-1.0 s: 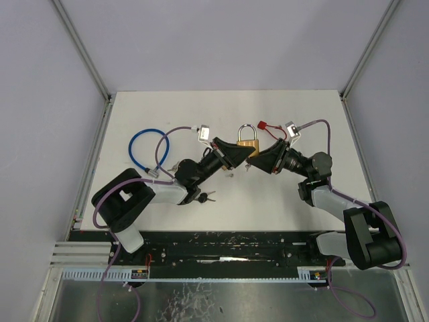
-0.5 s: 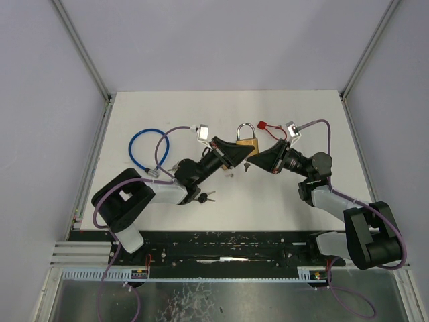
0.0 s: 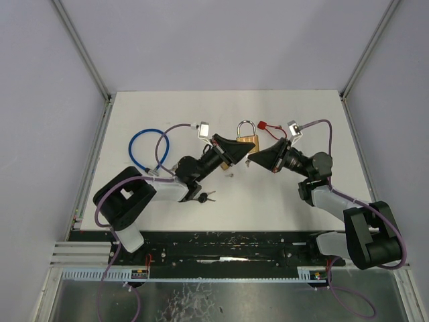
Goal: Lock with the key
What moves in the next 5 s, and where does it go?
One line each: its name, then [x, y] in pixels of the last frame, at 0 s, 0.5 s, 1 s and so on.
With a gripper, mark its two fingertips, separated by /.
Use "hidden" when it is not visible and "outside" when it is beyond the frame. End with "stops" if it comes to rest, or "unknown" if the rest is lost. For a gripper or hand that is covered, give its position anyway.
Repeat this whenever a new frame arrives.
large brass padlock: [247, 139] [251, 133] [254, 132] [255, 133] [256, 135] [257, 135] [257, 135] [258, 135] [257, 129] [250, 126] [236, 153]
silver keys on ring: [248, 160] [249, 155] [251, 154] [252, 157] [254, 160] [254, 159] [254, 159] [255, 158] [254, 157] [256, 158] [264, 159]
robot's left gripper: [250, 139]/[251, 140] [254, 134]/[255, 135] [259, 131]/[259, 133] [254, 132]/[255, 134] [260, 137]/[260, 138] [260, 137]/[260, 138] [260, 137]/[260, 138] [262, 137]/[262, 138] [262, 134]/[262, 134] [251, 115]/[251, 116] [229, 154]/[230, 153]
robot's right gripper: [249, 155]/[249, 155] [250, 151]/[250, 151] [253, 155]/[253, 149] [253, 163]/[254, 153] [254, 158]/[255, 153] [255, 156]/[255, 152] [256, 154]/[257, 153] [257, 154]/[257, 152] [258, 152]/[258, 152] [255, 156]/[255, 156] [263, 154]/[263, 154]

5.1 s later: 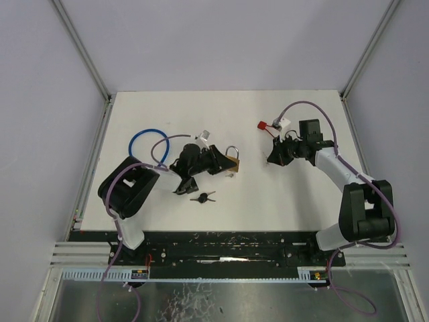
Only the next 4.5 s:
large brass padlock: [232, 160] [249, 166] [253, 168] [243, 169] stops
silver keys on ring: [267, 160] [273, 168] [274, 177] stops
robot's left gripper: [234, 163]/[236, 162] [249, 170]/[252, 169] [250, 169]/[254, 169] [248, 157]/[253, 158] [214, 139]/[233, 149] [198, 121]/[219, 132] [184, 124]/[208, 133] [171, 130]/[195, 138] [172, 139]/[195, 147] [176, 141]/[200, 150]
robot's right gripper: [269, 160]/[269, 160] [276, 167]/[276, 167] [275, 169]/[275, 168] [281, 155]/[283, 154] [283, 152]/[300, 136] [288, 125]/[308, 108] [290, 116]/[312, 103] [291, 114]/[313, 103] [291, 118]/[313, 107] [292, 120]/[315, 109]

